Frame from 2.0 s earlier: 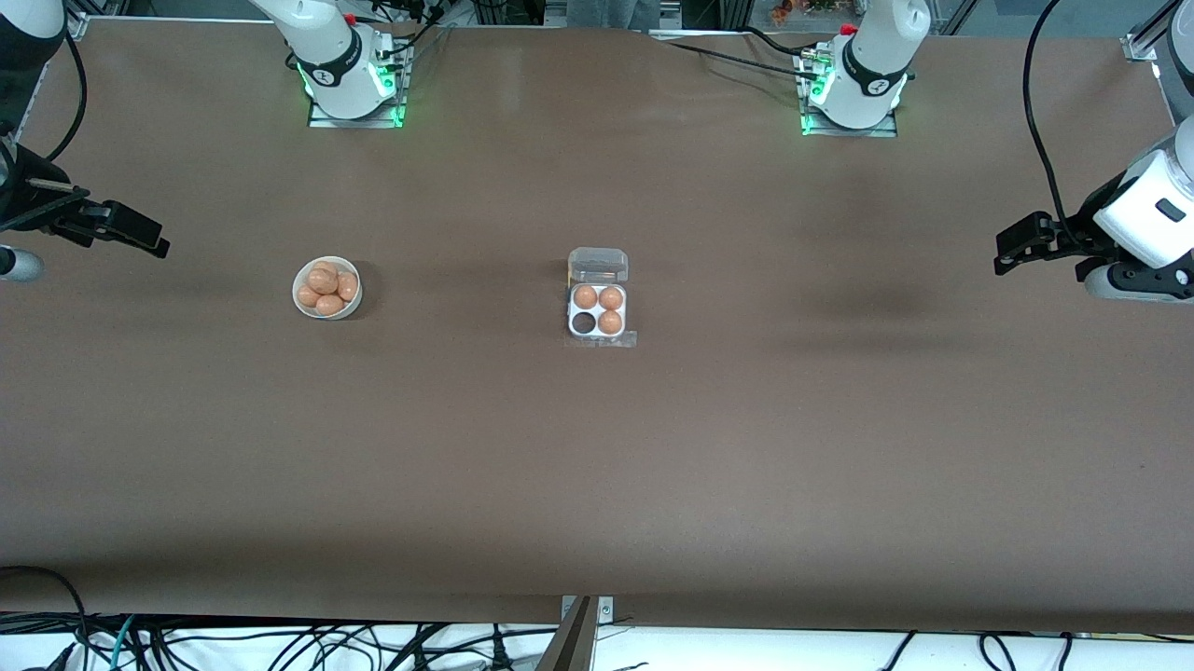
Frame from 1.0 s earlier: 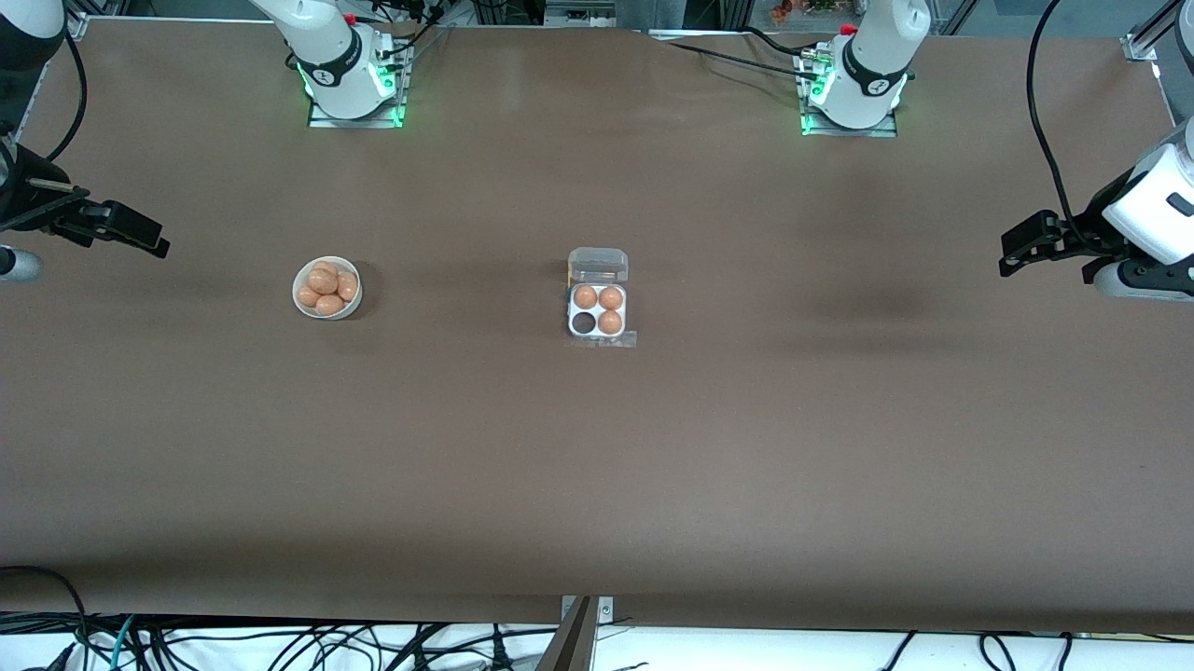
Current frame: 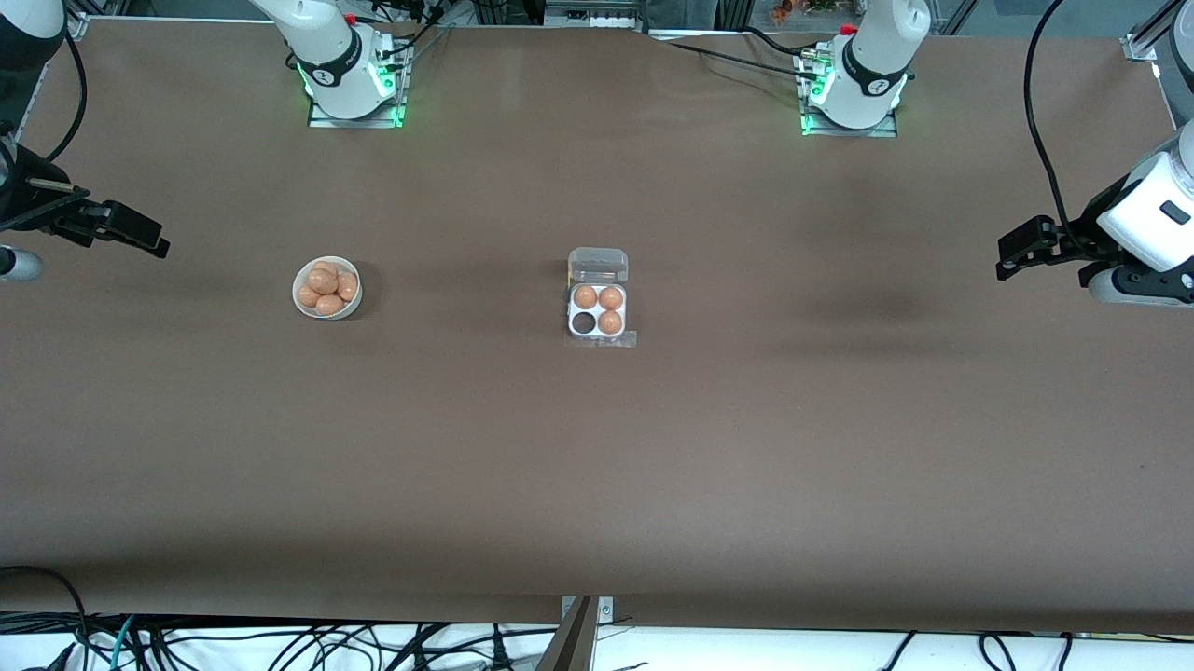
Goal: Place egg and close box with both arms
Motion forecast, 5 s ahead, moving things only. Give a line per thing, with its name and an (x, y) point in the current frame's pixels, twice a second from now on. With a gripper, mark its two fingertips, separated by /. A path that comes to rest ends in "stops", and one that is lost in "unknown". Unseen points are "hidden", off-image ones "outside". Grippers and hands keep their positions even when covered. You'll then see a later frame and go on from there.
robot's right gripper: (95, 240)/(163, 250) (95, 240)/(163, 250) (95, 240)/(163, 251) (111, 246)/(177, 256) (167, 279)/(225, 288) (213, 292)/(266, 300) (271, 292)/(320, 300) (299, 283)/(345, 290) stops

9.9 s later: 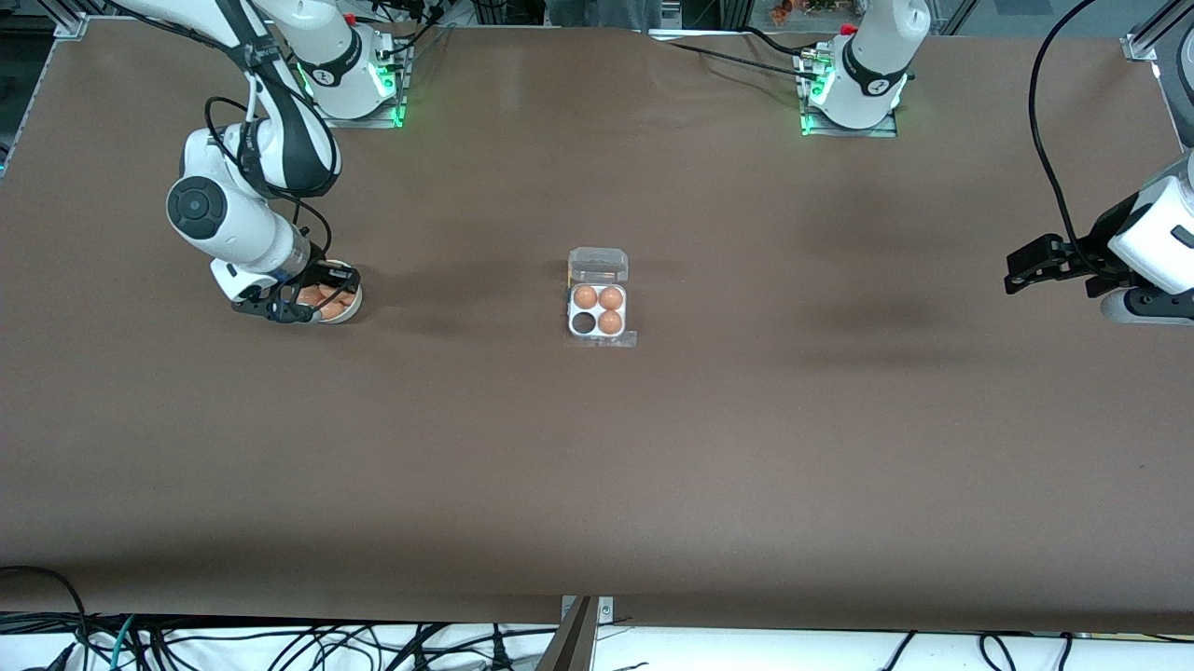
brown egg: (328, 289) (367, 295) (467, 302) (542, 308) (564, 312) (577, 316) stops
robot's left gripper: (1011, 286)/(1086, 288) (1011, 286)/(1086, 288) (1011, 286)/(1086, 288) (1011, 286)/(1086, 288) (1011, 286)/(1086, 288) (1011, 286)/(1086, 288) (1011, 286)/(1086, 288) (1011, 286)/(1086, 288) (1011, 286)/(1086, 288) (978, 285)/(1048, 286) (889, 272)/(954, 269)
robot's right gripper: (327, 285)/(351, 289) (364, 287)/(390, 293) (462, 297)/(489, 305) (533, 301)/(559, 310) (557, 303)/(582, 310) (560, 309)/(585, 316) (564, 312)/(589, 319) (568, 315)/(593, 322) (560, 315)/(607, 328) (508, 350)/(559, 362) (405, 362)/(461, 372)

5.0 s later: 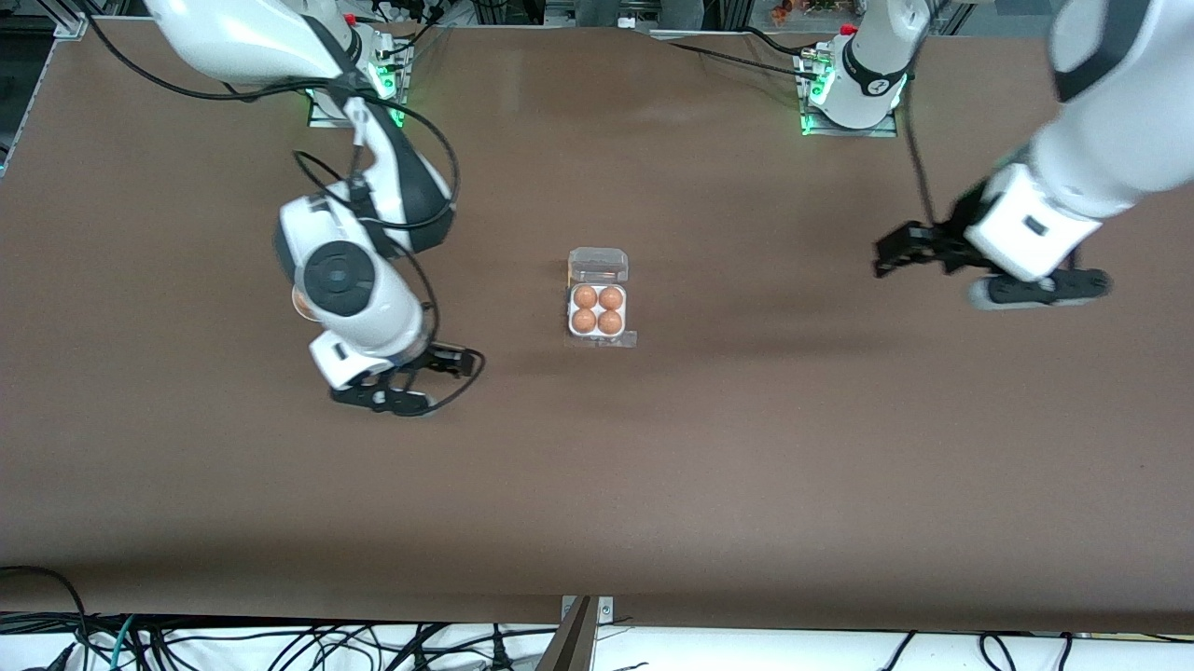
robot's left gripper: (877, 269)/(940, 265) (713, 216)/(727, 212) (635, 195)/(644, 193) (608, 203)/(616, 201) (592, 217)/(600, 215) (587, 236)/(594, 234) (595, 270)/(603, 267) (625, 331)/(655, 321) (747, 378)/(810, 363) (855, 395)/(925, 382) (972, 372)/(1042, 363)
robot's right gripper: (398, 362)/(454, 372) (264, 353)/(328, 359) (163, 257)/(229, 269) (92, 222)/(162, 231) (80, 221)/(151, 230) (80, 221)/(151, 230) (80, 221)/(151, 230) (84, 223)/(154, 232) (94, 229)/(165, 237) stops

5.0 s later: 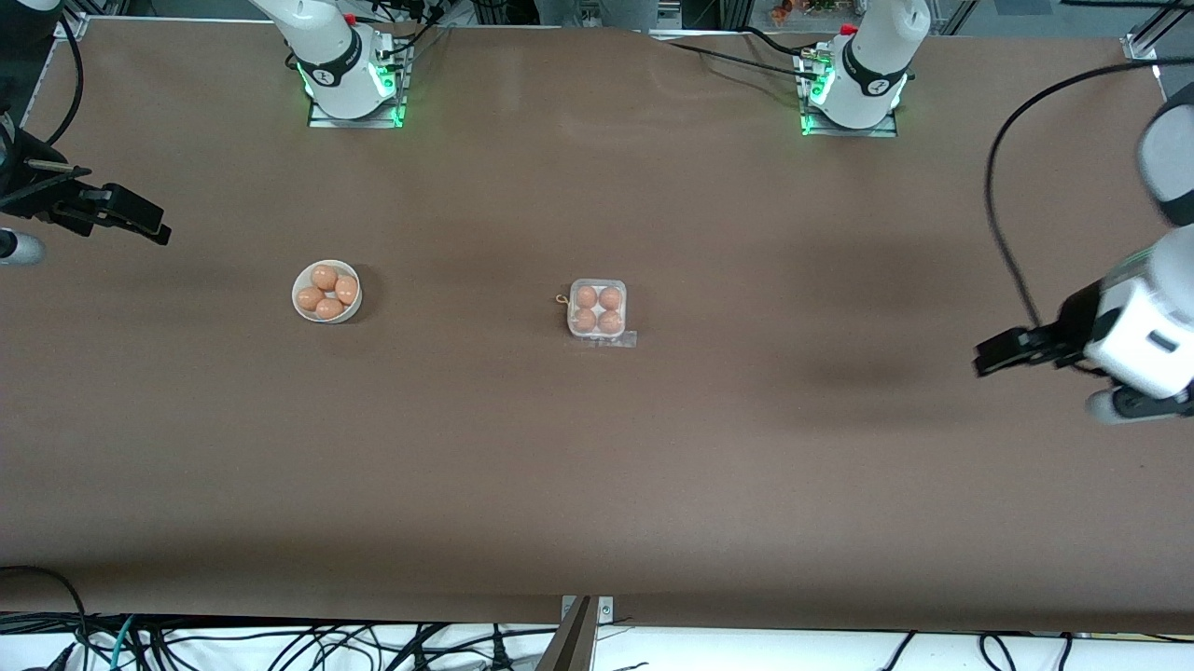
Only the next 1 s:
robot's left gripper: (980, 367)/(1050, 359) (1053, 296)/(1130, 296) (1042, 265)/(1116, 266)

